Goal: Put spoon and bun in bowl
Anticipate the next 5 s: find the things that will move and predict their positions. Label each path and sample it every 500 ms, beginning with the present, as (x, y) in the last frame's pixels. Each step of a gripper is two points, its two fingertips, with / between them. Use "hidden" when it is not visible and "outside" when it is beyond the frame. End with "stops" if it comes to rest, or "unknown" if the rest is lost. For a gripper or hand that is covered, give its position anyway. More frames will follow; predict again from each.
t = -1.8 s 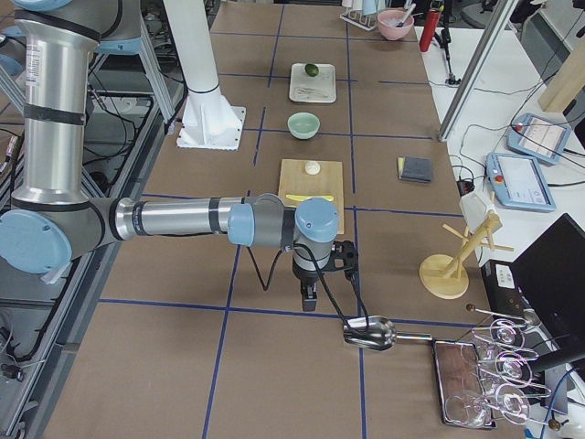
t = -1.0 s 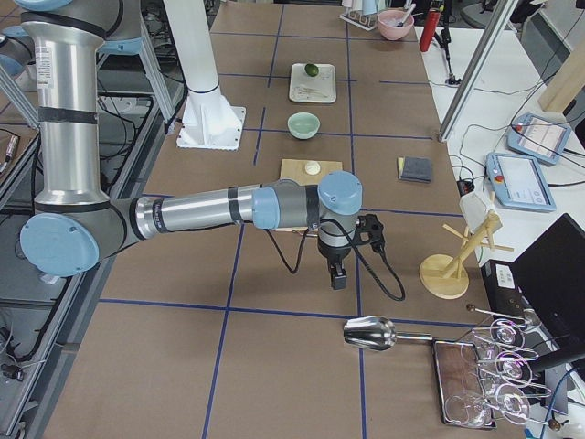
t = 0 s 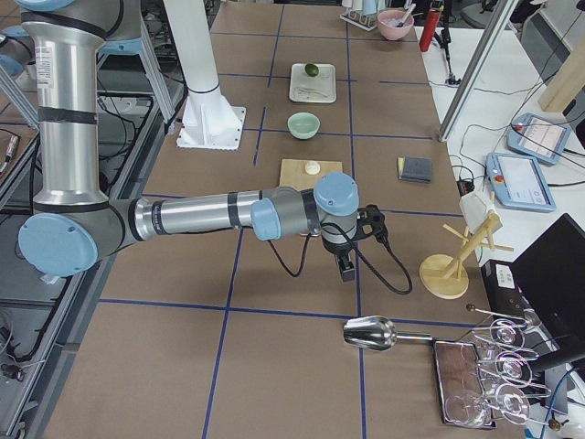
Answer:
white spoon: (311, 91) (311, 91) (311, 91) (311, 91) (311, 91) (311, 92) (316, 93) (317, 100) (313, 114) (312, 121) (312, 122)
robot's left gripper: (348, 3)/(337, 8) (342, 41)/(334, 47) (328, 72)/(323, 80) (320, 86)/(316, 94) (320, 93)/(317, 98) (319, 95)/(319, 96) (320, 91)/(320, 92) (327, 101)/(328, 101) (320, 115)/(321, 116) (316, 110)/(320, 115) (329, 79)/(327, 89)

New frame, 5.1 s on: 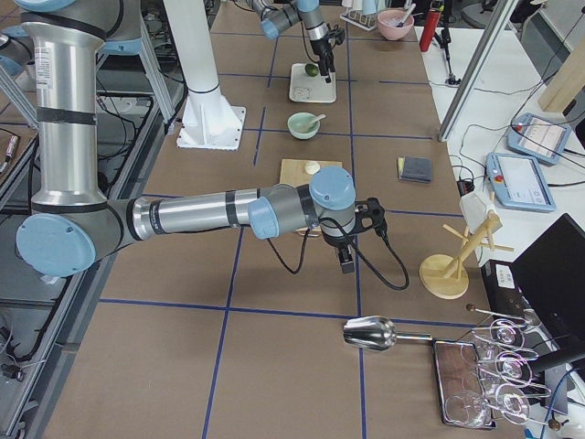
round white bun: (313, 167) (313, 167) (313, 167) (313, 167) (313, 167) (313, 166) (314, 161) (314, 156) (310, 147) (305, 138) (301, 130)
robot's left gripper: (333, 74)/(329, 84) (357, 27)/(348, 37) (340, 3)/(335, 11) outside stops
robot's right gripper: (338, 236)/(346, 266) (339, 216)/(350, 244) (337, 186)/(347, 211) (332, 161)/(339, 183) (318, 155)/(323, 172) (308, 156)/(312, 171) (308, 163)/(311, 171) (311, 158)/(312, 161) (307, 126)/(307, 127) (299, 119)/(300, 124) (297, 109)/(300, 123)

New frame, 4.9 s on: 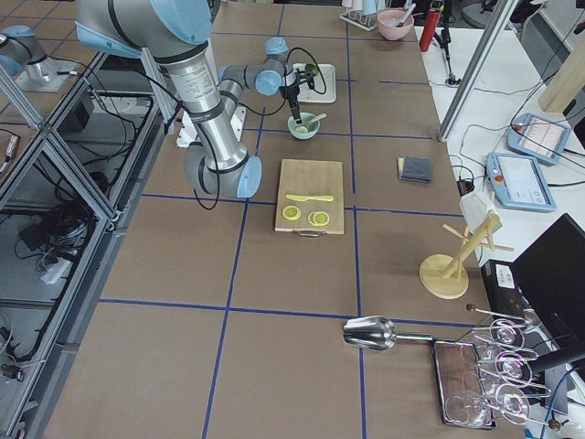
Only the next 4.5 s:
robot's right gripper: (297, 111)/(299, 124) (313, 106)/(317, 121) (343, 129)/(354, 145) (358, 177)/(375, 196) (342, 248)/(356, 276) (316, 278)/(324, 310) stops

